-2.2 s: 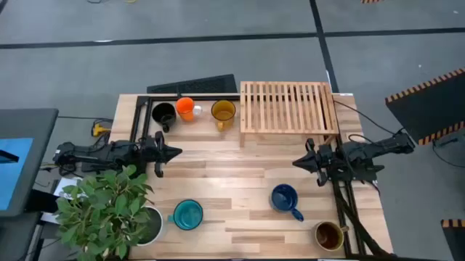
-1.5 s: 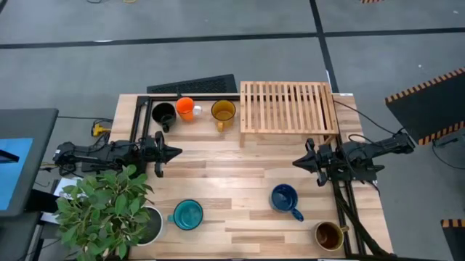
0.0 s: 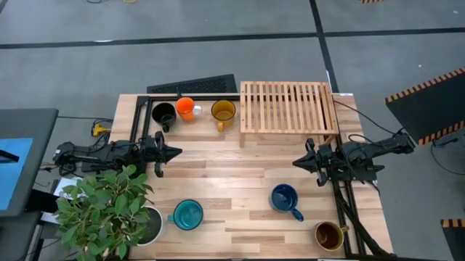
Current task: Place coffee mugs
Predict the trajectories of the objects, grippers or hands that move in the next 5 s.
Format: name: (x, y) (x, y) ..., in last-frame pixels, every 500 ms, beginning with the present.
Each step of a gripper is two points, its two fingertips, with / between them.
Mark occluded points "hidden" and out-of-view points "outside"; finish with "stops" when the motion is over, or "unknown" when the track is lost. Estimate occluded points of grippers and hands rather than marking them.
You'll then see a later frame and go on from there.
orange and white mug: (187, 109) (187, 109) (187, 109) (187, 109) (187, 109) (187, 109) (184, 109) (187, 88) (222, 75) (253, 88) (245, 87)
robot's left gripper: (183, 152)/(183, 152) (183, 152)/(183, 152) (171, 126)/(171, 126) (189, 115)/(193, 117) (190, 108)/(195, 111) (185, 112)/(190, 115) (187, 113)/(187, 114) (191, 90)/(191, 90) (221, 82)/(221, 82) (249, 94)/(249, 94) (239, 93)/(239, 93)

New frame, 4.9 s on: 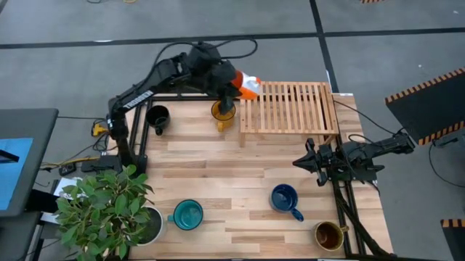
orange and white mug: (246, 86) (240, 91) (241, 96) (239, 96) (241, 96) (242, 96) (242, 97) (249, 89) (252, 77) (248, 75) (246, 75)
robot's left gripper: (241, 93)/(241, 93) (239, 101)/(239, 101) (236, 102)/(236, 102) (233, 105)/(233, 105) (235, 103)/(235, 103) (236, 104)/(236, 104) (237, 101)/(237, 103) (235, 84)/(235, 91) (222, 70)/(222, 76) (219, 63)/(219, 69) (217, 63)/(218, 70)
robot's right gripper: (293, 164)/(292, 162) (312, 134)/(312, 133) (292, 112)/(292, 110) (262, 101)/(267, 94) (249, 105)/(252, 96) (248, 102)/(250, 96) (249, 101)/(250, 98) (258, 92)/(259, 89) (258, 79)/(260, 77) (253, 77)/(255, 76) (252, 78)/(254, 76)

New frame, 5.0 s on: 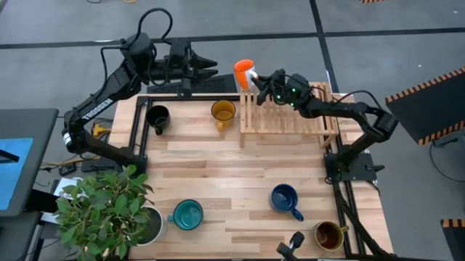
orange and white mug: (246, 75) (248, 75) (249, 76) (249, 77) (249, 77) (249, 76) (250, 76) (251, 75) (255, 76) stops
robot's right gripper: (252, 78)/(254, 76) (252, 86)/(255, 84) (253, 88)/(256, 85) (257, 88)/(260, 85) (259, 87)/(261, 84) (258, 85)/(261, 82) (257, 89)/(259, 86) (259, 88)/(261, 85) (266, 87)/(269, 84) (266, 89)/(270, 84) (274, 88)/(280, 82)

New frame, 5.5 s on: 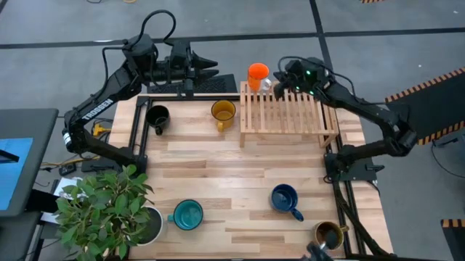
robot's left gripper: (218, 64)/(219, 70) (218, 64)/(219, 70) (218, 66)/(219, 72) (218, 68)/(219, 74) (218, 69)/(219, 75) (221, 88)/(222, 93) (202, 106)/(206, 110) (174, 131)/(179, 132) (159, 131)/(165, 130) (150, 134)/(160, 132) (153, 134)/(163, 133)
robot's right gripper: (274, 72)/(274, 72) (272, 63)/(272, 63) (267, 66)/(267, 66) (263, 70)/(263, 70) (261, 71)/(261, 71) (282, 79)/(282, 79) (280, 104)/(281, 104) stops

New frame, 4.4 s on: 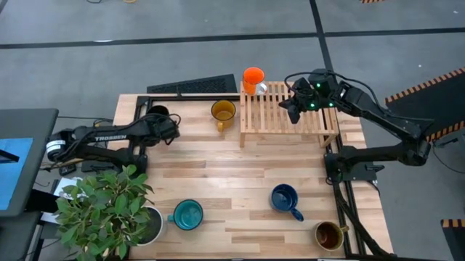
black mug: (158, 118) (158, 118) (161, 117) (178, 116) (222, 116) (256, 114) (256, 108) stops
robot's left gripper: (150, 134)/(160, 133) (153, 133)/(163, 132) (160, 129)/(163, 129) (173, 127)/(175, 128) (214, 131)/(215, 133) (243, 118)/(244, 121) (241, 112)/(243, 115) (242, 109)/(246, 115) (229, 97)/(232, 103) (209, 94)/(213, 97) (205, 101)/(208, 106)
robot's right gripper: (278, 105)/(279, 105) (278, 105)/(279, 105) (278, 105)/(279, 105) (277, 103)/(278, 103) (277, 91)/(277, 90) (280, 81)/(280, 81) (280, 82)/(280, 81) (280, 81)/(280, 81) (280, 82)/(280, 82) (296, 140)/(298, 135) (295, 184)/(301, 179)

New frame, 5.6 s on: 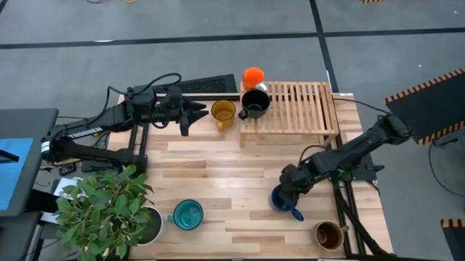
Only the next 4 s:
dark blue mug: (285, 200) (288, 159) (291, 118) (292, 85) (287, 88) stops
robot's right gripper: (290, 200)/(298, 194) (296, 197)/(297, 196) (296, 139)/(297, 138) (300, 81)/(302, 80) (293, 84)/(294, 83) (289, 85)/(293, 83) (294, 80)/(298, 76) (296, 76)/(300, 73) (284, 97)/(285, 94)

